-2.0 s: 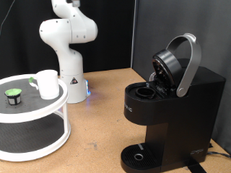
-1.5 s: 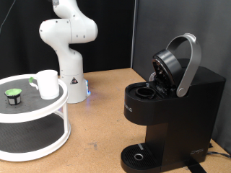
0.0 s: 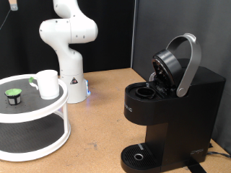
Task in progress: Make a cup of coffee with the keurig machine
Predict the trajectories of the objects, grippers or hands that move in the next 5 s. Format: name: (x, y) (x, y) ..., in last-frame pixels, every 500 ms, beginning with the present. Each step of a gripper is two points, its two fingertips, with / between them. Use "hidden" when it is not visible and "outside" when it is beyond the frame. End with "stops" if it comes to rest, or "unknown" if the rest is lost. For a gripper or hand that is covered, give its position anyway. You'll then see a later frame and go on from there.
black coffee pod with green top: (14, 97) (14, 97) (14, 97) (14, 97) (14, 97) (14, 97) (14, 97) (14, 97) (14, 97) (12, 95) (11, 90)
white robot gripper: (14, 10)/(0, 5) (21, 21)/(4, 17) (27, 31)/(8, 28) (24, 47)/(1, 44) (21, 65)/(0, 62) (22, 71)/(0, 70) (23, 84)/(0, 82) (25, 93)/(0, 90) (25, 96)/(2, 93) (21, 94)/(4, 93) (19, 88)/(3, 89)

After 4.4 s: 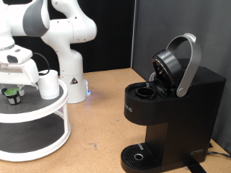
black coffee pod with green top: (13, 96) (12, 92) (8, 80) (6, 69) (19, 69) (32, 67) (45, 62) (62, 52) (70, 50) (84, 45) (97, 39)
white robot gripper: (21, 95)/(4, 94) (20, 91)/(3, 91) (16, 77)/(0, 80) (13, 67)/(2, 69) (26, 65)/(12, 68) (36, 63)/(25, 67) (47, 59)/(40, 62) (63, 48)/(57, 52) (71, 48)/(65, 49) (85, 44)/(79, 43) (99, 39)/(93, 37)

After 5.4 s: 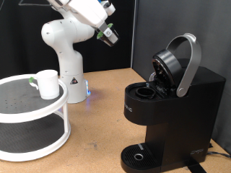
black coffee pod with green top: (108, 35) (115, 33) (120, 33) (124, 44) (132, 58) (136, 70) (139, 78) (141, 84) (143, 87) (145, 89) (146, 93)
white robot gripper: (110, 35)/(104, 33) (117, 33)/(111, 31) (122, 32)/(115, 31) (127, 44)/(120, 41) (134, 60)/(128, 55) (139, 72)/(133, 65) (142, 81)/(136, 74) (144, 87)/(138, 80) (147, 90)/(140, 82) (151, 93)/(142, 81) (153, 93)/(142, 79)

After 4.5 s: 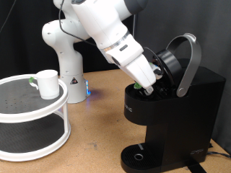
white robot gripper: (151, 93)/(142, 81) (153, 93)/(142, 79) (150, 84)/(138, 71) (138, 71)/(127, 60) (137, 62)/(126, 53) (139, 48)/(127, 42) (141, 34)/(128, 30) (161, 28)/(145, 24) (189, 21)/(168, 19) (204, 20)/(183, 18) (209, 28)/(192, 25)

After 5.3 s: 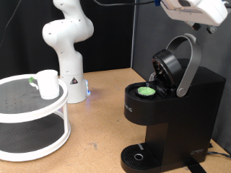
black Keurig lid with silver handle: (176, 66) (176, 66) (175, 66) (173, 66) (167, 67) (162, 71) (159, 77) (156, 82) (155, 84) stops
white robot gripper: (212, 32)/(198, 29) (205, 32)/(202, 31) (200, 36)/(197, 35) (191, 36)/(188, 35) (175, 37)/(173, 36) (161, 45)/(159, 44) (149, 58)/(147, 56) (137, 70)/(135, 68) (132, 79)/(130, 77) (129, 88)/(127, 86) (129, 87)/(128, 86)

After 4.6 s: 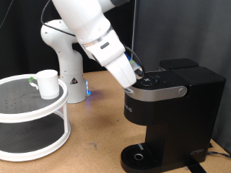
white robot gripper: (129, 88)/(127, 86) (129, 87)/(128, 86) (129, 83)/(127, 81) (128, 72)/(127, 70) (127, 60)/(126, 58) (116, 57)/(117, 55) (105, 50)/(106, 48) (98, 50)/(100, 47) (90, 42)/(92, 39) (82, 39)/(84, 36) (74, 37)/(76, 34)

